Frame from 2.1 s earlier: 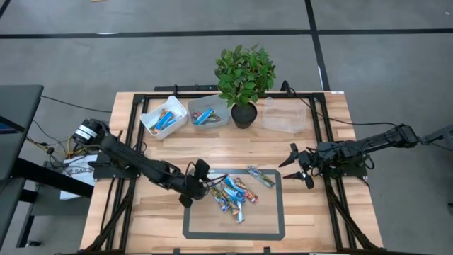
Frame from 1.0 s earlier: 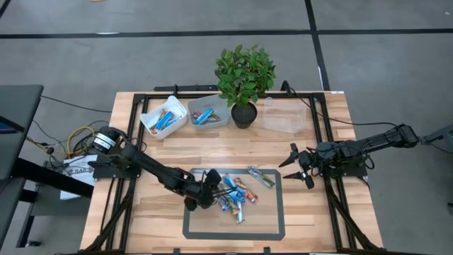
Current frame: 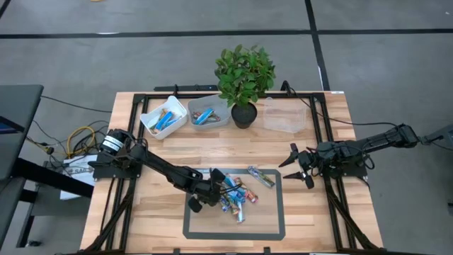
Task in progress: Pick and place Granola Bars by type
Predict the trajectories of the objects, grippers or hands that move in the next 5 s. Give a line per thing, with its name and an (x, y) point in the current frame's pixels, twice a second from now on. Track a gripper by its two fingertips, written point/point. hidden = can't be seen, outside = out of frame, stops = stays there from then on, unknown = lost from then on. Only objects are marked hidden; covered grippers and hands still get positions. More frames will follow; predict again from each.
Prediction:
blue and silver granola bar: (220, 199) (222, 198) (234, 196) (245, 169) (251, 146) (255, 144) (257, 143) (258, 143) (260, 141) (268, 132) (281, 118)
robot's left gripper: (215, 194)/(212, 197) (218, 194)/(217, 195) (233, 185)/(233, 186) (242, 162)/(243, 164) (248, 140)/(248, 141) (250, 138)/(250, 139) (249, 136)/(250, 137) (250, 136)/(250, 137) (246, 133)/(248, 141) (239, 129)/(243, 142) (235, 130)/(239, 143)
robot's right gripper: (282, 177)/(279, 168) (282, 177)/(279, 168) (282, 177)/(278, 167) (280, 165)/(277, 159) (278, 146)/(277, 140) (265, 146)/(266, 140) (254, 148)/(256, 142) (254, 144)/(254, 143) (255, 146)/(255, 145) (266, 129)/(267, 129) (280, 118)/(282, 118)

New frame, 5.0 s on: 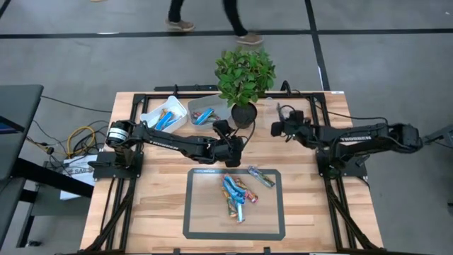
silver granola bar: (261, 177) (261, 177) (261, 177) (261, 177) (261, 177) (261, 177) (261, 177) hidden hidden hidden (280, 118)
robot's left gripper: (235, 130)/(239, 143) (238, 137)/(240, 150) (236, 148)/(237, 161) (217, 146)/(220, 159) (209, 148)/(212, 161) stops
robot's right gripper: (280, 118)/(282, 118) (281, 116)/(287, 115) (264, 131)/(271, 126) (266, 161)/(270, 154) (262, 179)/(266, 172) (262, 182)/(265, 175) (259, 175)/(259, 173) (263, 140)/(264, 138) (281, 116)/(283, 115) (284, 117)/(287, 115) (273, 122)/(281, 116)

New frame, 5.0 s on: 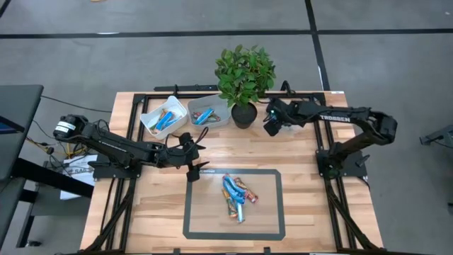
red granola bar: (246, 190) (246, 190) (246, 190) (246, 190) (246, 190) (246, 190) (246, 190) (246, 190) (246, 190) (246, 190) (247, 181)
robot's left gripper: (206, 149)/(209, 162) (207, 150)/(209, 163) (206, 150)/(209, 163) (195, 149)/(198, 162) (189, 147)/(192, 160) stops
robot's right gripper: (273, 122)/(281, 116) (259, 139)/(265, 133) (255, 176)/(259, 169) (253, 188)/(256, 181) (253, 180)/(254, 172) (254, 186)/(255, 178) (253, 199)/(254, 192) (250, 200)/(252, 193) (250, 198)/(253, 191) (248, 202)/(251, 196) (250, 197)/(251, 195)

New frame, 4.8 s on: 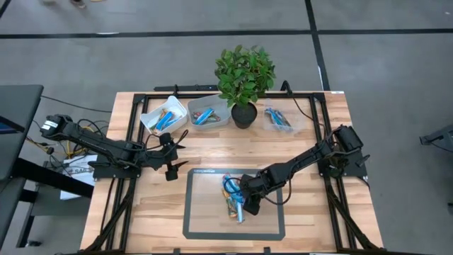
red granola bar: (246, 190) (249, 167) (249, 146) (236, 134) (222, 123) (214, 114) (212, 110) stops
robot's left gripper: (186, 148)/(188, 161) (185, 147)/(188, 160) (185, 129)/(192, 141) (173, 108)/(181, 116) (180, 113)/(188, 122) (184, 117)/(191, 128) (183, 116)/(191, 127) (183, 115)/(190, 127) (185, 118)/(192, 130) (187, 128)/(192, 140) (186, 131)/(191, 144)
robot's right gripper: (249, 199)/(250, 197) (255, 181)/(256, 180) (243, 144)/(244, 142) (232, 120)/(232, 119) (223, 131)/(223, 129) (206, 113)/(207, 112) (205, 111)/(206, 110) (207, 112)/(211, 107) (201, 130)/(206, 120) (228, 180)/(232, 168) (235, 192)/(241, 181)

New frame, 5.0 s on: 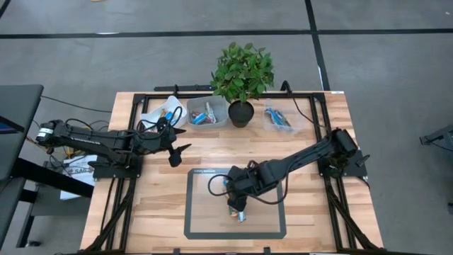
blue granola bar: (234, 191) hidden hidden hidden hidden hidden hidden (258, 141) hidden hidden hidden
robot's right gripper: (235, 192)/(241, 181) (234, 198)/(239, 188) (235, 198)/(240, 188) (236, 190)/(239, 184) (238, 189)/(238, 187) (235, 188)/(235, 187) (251, 157)/(251, 157) (278, 133)/(279, 133) (285, 116)/(286, 116) (283, 113)/(287, 111) (276, 121)/(283, 115)

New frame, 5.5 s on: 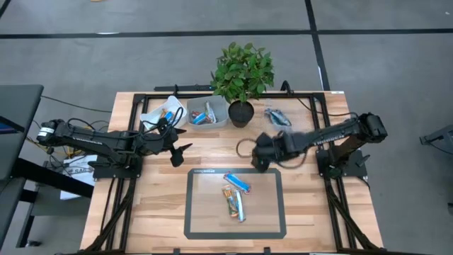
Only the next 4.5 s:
blue granola bar: (237, 183) (237, 183) (237, 183) (235, 182) (226, 172) (216, 163) (207, 127) (208, 111) (207, 111) (206, 114)
robot's right gripper: (261, 153)/(268, 146) (248, 181)/(253, 174) (241, 190)/(245, 183) (241, 191)/(244, 185) (241, 188)/(242, 187) (225, 174)/(225, 173) (211, 130)/(211, 129) (212, 116)/(213, 115) (211, 115)/(212, 114) (207, 119)/(213, 113)

